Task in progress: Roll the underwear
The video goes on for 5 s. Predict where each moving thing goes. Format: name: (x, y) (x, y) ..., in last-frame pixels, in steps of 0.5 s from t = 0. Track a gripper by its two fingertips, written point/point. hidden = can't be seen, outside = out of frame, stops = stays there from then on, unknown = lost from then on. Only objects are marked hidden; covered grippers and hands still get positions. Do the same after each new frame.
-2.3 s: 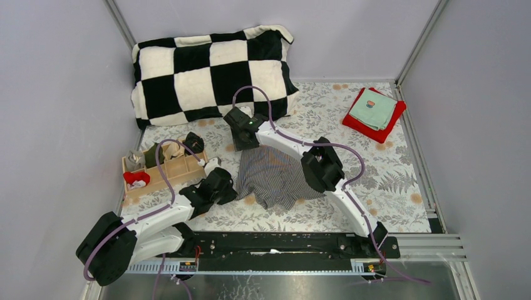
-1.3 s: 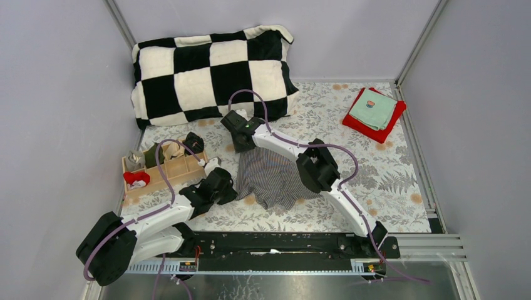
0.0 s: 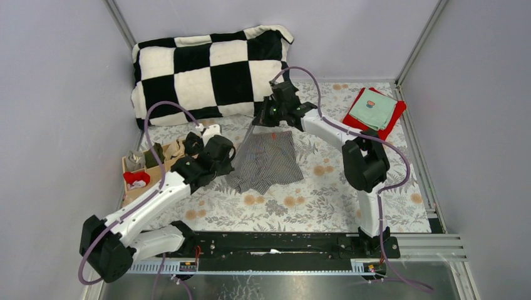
grey striped underwear: (267, 162) (271, 161) (275, 160) (276, 160) (276, 160) (276, 160) (276, 160) (276, 160) (279, 168) (282, 178) (281, 176)
robot's left gripper: (228, 163)/(228, 163) (273, 165)/(273, 165) (292, 168)/(292, 168) (296, 170)/(296, 170) (294, 165)/(304, 166) (260, 175)/(268, 174) (256, 176)/(264, 176) (255, 183)/(260, 183) (254, 184)/(260, 183) (259, 167)/(267, 168) (277, 191)/(286, 198)
robot's right gripper: (254, 123)/(254, 123) (272, 120)/(272, 120) (282, 127)/(282, 127) (285, 130)/(285, 130) (287, 132)/(287, 132) (289, 132)/(292, 132) (290, 129)/(292, 129) (282, 141)/(284, 141) (296, 145)/(298, 145) (300, 175)/(307, 177) (317, 174)/(327, 181)

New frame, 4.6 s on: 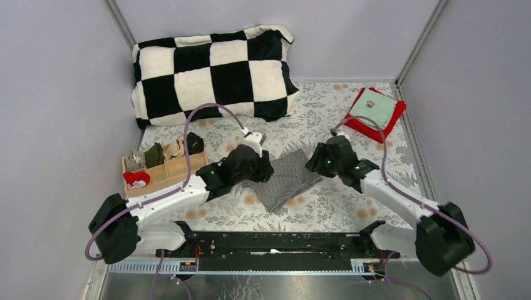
grey striped underwear: (283, 179) (281, 175) (280, 174) (280, 174) (282, 174) (283, 175) (285, 175) (291, 183) (298, 191) (299, 195) (296, 192)
robot's left gripper: (265, 168)/(273, 170) (279, 198)/(287, 206) (272, 201)/(282, 209) (273, 202)/(282, 211) (272, 203)/(282, 213) (278, 206)/(282, 210) (281, 209)/(281, 209) (298, 229)/(298, 229) (305, 228)/(305, 228) (298, 213)/(298, 213) (288, 207)/(288, 207)
robot's right gripper: (306, 166)/(316, 169) (317, 180)/(327, 188) (315, 180)/(323, 189) (311, 177)/(315, 181) (314, 180)/(314, 180) (314, 180)/(314, 180) (320, 182)/(320, 182) (331, 187)/(331, 187) (334, 184)/(334, 184) (331, 178)/(331, 178) (326, 172)/(326, 172)

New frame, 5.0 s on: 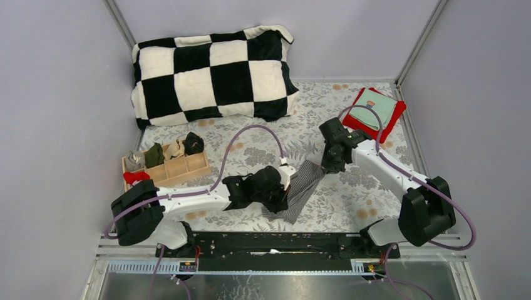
grey striped underwear: (295, 192) (292, 188) (292, 186) (291, 184) (290, 184) (289, 185) (288, 184) (287, 182) (289, 182) stops
robot's left gripper: (288, 207)/(288, 207) (283, 201)/(283, 201) (276, 201)/(276, 201) (279, 201)/(279, 201) (279, 201)/(279, 201) (278, 201)/(278, 201) (274, 194)/(274, 194) (264, 194)/(267, 195) (267, 174)/(271, 175) (278, 196)/(278, 196) (277, 198)/(277, 198)
robot's right gripper: (326, 172)/(326, 172) (321, 165)/(321, 166) (315, 163)/(316, 163) (309, 159)/(310, 159) (302, 158)/(303, 158) (297, 160)/(298, 160) (297, 160)/(298, 160) (293, 160)/(298, 161) (292, 160)/(298, 161) (291, 159)/(300, 160) (294, 153)/(300, 153)

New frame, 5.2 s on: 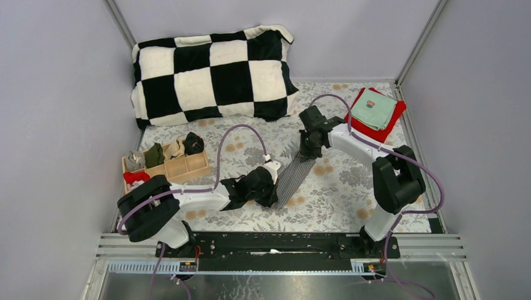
robot's left gripper: (278, 198)/(278, 198) (278, 199)/(278, 199) (283, 189)/(283, 189) (297, 212)/(297, 212) (292, 209)/(292, 209) (274, 191)/(274, 191) (272, 170)/(272, 170) (266, 158)/(266, 158) (244, 154)/(254, 152) (235, 166)/(252, 160) (239, 182)/(256, 177)
robot's right gripper: (301, 160)/(301, 160) (305, 165)/(305, 165) (295, 148)/(295, 148) (288, 152)/(288, 152) (296, 153)/(296, 153) (310, 165)/(310, 165) (309, 192)/(309, 192) (308, 191)/(310, 191) (302, 184)/(321, 188) (294, 198)/(312, 202) (293, 202)/(304, 206)

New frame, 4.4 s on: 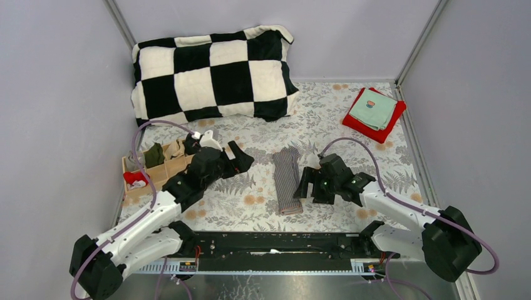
robot's left gripper: (234, 163)/(252, 158) (239, 181)/(255, 176) (248, 196)/(263, 193) (259, 202)/(275, 200) (264, 203)/(279, 201) (265, 209)/(279, 206) (270, 211)/(282, 207) (275, 211)/(283, 206) (277, 210)/(283, 207) (279, 210)/(280, 209) (274, 211)/(275, 210)
robot's right gripper: (294, 196)/(312, 200) (293, 202)/(305, 206) (296, 208)/(302, 210) (296, 202)/(307, 206) (294, 203)/(301, 205) (296, 209)/(298, 209) (291, 206)/(292, 207) (290, 207)/(291, 208) (290, 207)/(292, 209) (289, 205)/(298, 209) (293, 189)/(305, 190)

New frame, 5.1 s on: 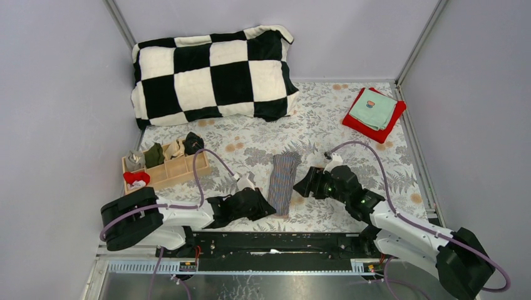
robot's left gripper: (273, 211)/(275, 210) (267, 210)/(269, 210) (263, 207)/(264, 206) (264, 206)/(265, 206) (265, 206)/(266, 206) (265, 206)/(266, 205) (265, 206)/(266, 205) (262, 202)/(263, 202) (249, 189)/(259, 186) (275, 192)/(275, 192) (279, 199)/(279, 199)
robot's right gripper: (294, 186)/(306, 187) (296, 176)/(307, 166) (286, 211)/(285, 194) (284, 219)/(278, 204) (279, 217)/(272, 205) (277, 214)/(273, 207) (276, 211)/(275, 209) (273, 209)/(272, 207) (275, 214)/(274, 212) (277, 216)/(276, 214) (280, 213)/(280, 211)

